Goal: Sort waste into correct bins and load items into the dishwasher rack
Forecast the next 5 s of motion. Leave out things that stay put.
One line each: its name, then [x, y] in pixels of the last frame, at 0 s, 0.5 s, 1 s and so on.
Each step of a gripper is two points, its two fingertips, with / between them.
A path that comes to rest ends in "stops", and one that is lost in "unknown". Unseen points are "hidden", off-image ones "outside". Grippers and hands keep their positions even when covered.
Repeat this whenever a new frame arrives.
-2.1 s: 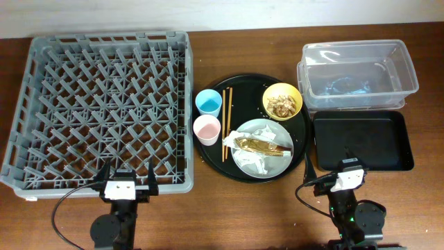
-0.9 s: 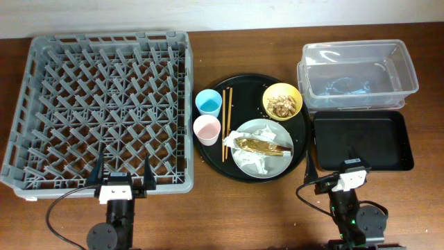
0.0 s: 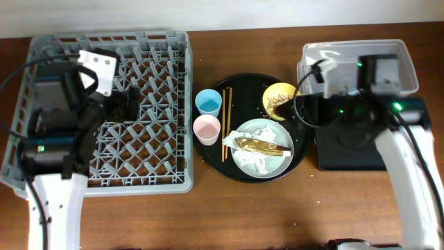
gold foil wrapper: [262, 147] [264, 150] [266, 153] [347, 72] [345, 74] hidden [345, 74] [345, 74] hidden [345, 74] [345, 74]
crumpled white napkin: [254, 148] [255, 149] [255, 149] [345, 74] [341, 69] [341, 69] [341, 69] [341, 69] hidden [341, 69] [341, 69]
yellow bowl: [282, 101] [282, 101] [282, 101] [282, 101] [282, 101] [282, 101] [283, 102] [289, 99] [313, 96] [335, 127] [345, 118]
food scraps: [282, 106] [282, 106] [282, 106] [282, 106] [282, 106] [282, 106] [283, 107] [290, 105] [316, 101] [340, 133] [349, 138]
robot's left gripper: [91, 80]/[135, 88] [108, 82]/[147, 91] [112, 84]/[150, 92] stops
robot's right gripper: [278, 110]/[302, 104] [246, 153]/[273, 143] [259, 149]/[262, 148] [350, 53]/[350, 53] [337, 46]/[363, 58] [269, 73]/[287, 74] [259, 103]/[265, 102] [265, 101]/[265, 101] [301, 95]/[301, 95] [323, 119]/[324, 119] [353, 107]/[353, 107]

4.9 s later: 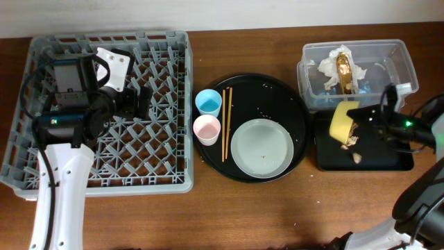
yellow bowl: [344, 122] [348, 105] [352, 107] [339, 106] [302, 99] [285, 101] [280, 101] stops
food scraps: [351, 137] [341, 142] stops
pink cup: [207, 130] [207, 130] [207, 130] [207, 130] [207, 130] [207, 130] [207, 130] [207, 130] [208, 131] [207, 131] [224, 100]
robot's left gripper: [112, 84]/[150, 93] [112, 85]/[150, 94] [112, 85]/[150, 94] [112, 85]/[150, 94] [112, 85]/[150, 94] [119, 89]/[155, 96] [121, 90]/[156, 95] [121, 91]/[156, 94] [121, 91]/[156, 94] [124, 91]/[159, 94] [151, 88]/[179, 94]
robot's right gripper: [348, 112]/[348, 112] [358, 98]/[358, 98] [366, 100]/[366, 100] [344, 95]/[344, 95] [268, 86]/[268, 86] [266, 99]/[269, 99] [248, 84]/[261, 85] [216, 117]/[222, 117] [221, 129]/[221, 129] [217, 129]/[221, 129] [235, 108]/[235, 108]

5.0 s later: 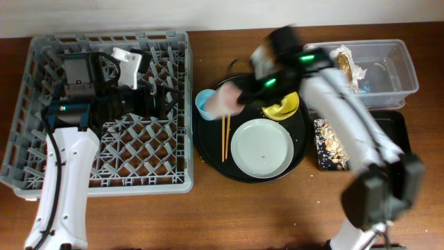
pink cup: [224, 100] [208, 72] [182, 84] [169, 92] [159, 115] [166, 138] [166, 142] [168, 150] stops
blue cup: [209, 104] [209, 104] [209, 104] [209, 104] [209, 104] [209, 104] [209, 104] [209, 104] [213, 106] [215, 80] [198, 67]
robot's left gripper: [151, 88]/[179, 94] [191, 83]/[190, 89] [191, 85]/[189, 88] [151, 70]/[157, 71] [148, 122]/[171, 123] [155, 138]/[177, 140] [155, 142]/[176, 145] [151, 144]/[182, 148] [153, 88]/[184, 85] [159, 80]/[185, 72] [186, 69]/[191, 61]
robot's right gripper: [235, 108]/[235, 108] [220, 74]/[220, 74] [194, 84]/[194, 84] [230, 78]/[248, 85] [252, 90]/[280, 97] [253, 91]/[281, 98] [253, 91]/[281, 98] [251, 88]/[276, 94] [217, 100]/[234, 102] [232, 90]/[233, 90] [201, 70]/[201, 70]

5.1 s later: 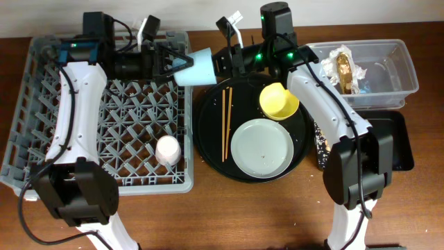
blue cup: [194, 68] [193, 65] [189, 69] [180, 90] [172, 110] stops
robot's left gripper: [189, 68]/[192, 61] [192, 65]/[192, 61] [181, 69]/[187, 66] [148, 100]/[170, 103] [152, 104]/[179, 108] [156, 68]/[185, 68] [169, 64]/[197, 66] [203, 72]/[229, 76] [240, 72]/[262, 76] [260, 95]/[268, 97] [263, 91]/[263, 91]
robot's right gripper: [199, 70]/[199, 70] [195, 65]/[195, 65] [210, 61]/[223, 69] [252, 88]/[278, 96] [253, 90]/[279, 97] [233, 94]/[256, 94] [252, 99]/[273, 101] [292, 102]/[310, 108] [303, 78]/[331, 90] [362, 73]/[395, 97] [362, 73]/[395, 97]

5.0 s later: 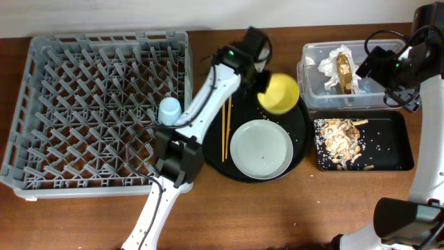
yellow bowl: [278, 93] [147, 40] [144, 62] [159, 63] [156, 65] [154, 67] [158, 69] [162, 70] hidden hidden [162, 70]
pale grey plate: [262, 149] [262, 149] [262, 149] [262, 149] [262, 149] [262, 149] [262, 149] [262, 149] [255, 121] [245, 73] [123, 29]
robot's left gripper: [262, 86]/[262, 86] [121, 32]/[121, 32] [136, 58]/[136, 58] [151, 60]/[151, 60] [147, 53]/[147, 53] [156, 64]/[156, 64] [177, 54]/[199, 60] [234, 101]/[254, 116] [245, 123]/[249, 127] [237, 63]/[237, 63] [78, 25]/[78, 25]

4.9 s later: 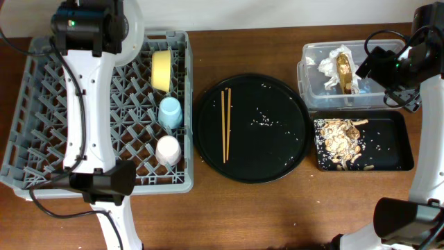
pale grey plate: [123, 29] hidden hidden [132, 46] [141, 56] stops
wooden chopstick: [223, 127] [223, 127] [223, 127] [223, 127] [223, 127] [223, 127] [223, 127] [221, 128] [213, 121] [186, 94] [143, 133]
robot's left gripper: [81, 23]/[81, 23] [93, 39]/[93, 39] [103, 39]/[103, 39] [113, 43]/[126, 46] [119, 35]/[141, 39] [198, 74]/[219, 82] [213, 115]/[227, 118] [215, 111]/[226, 114] [220, 116]/[220, 116] [180, 59]/[180, 59] [135, 109]/[152, 111]

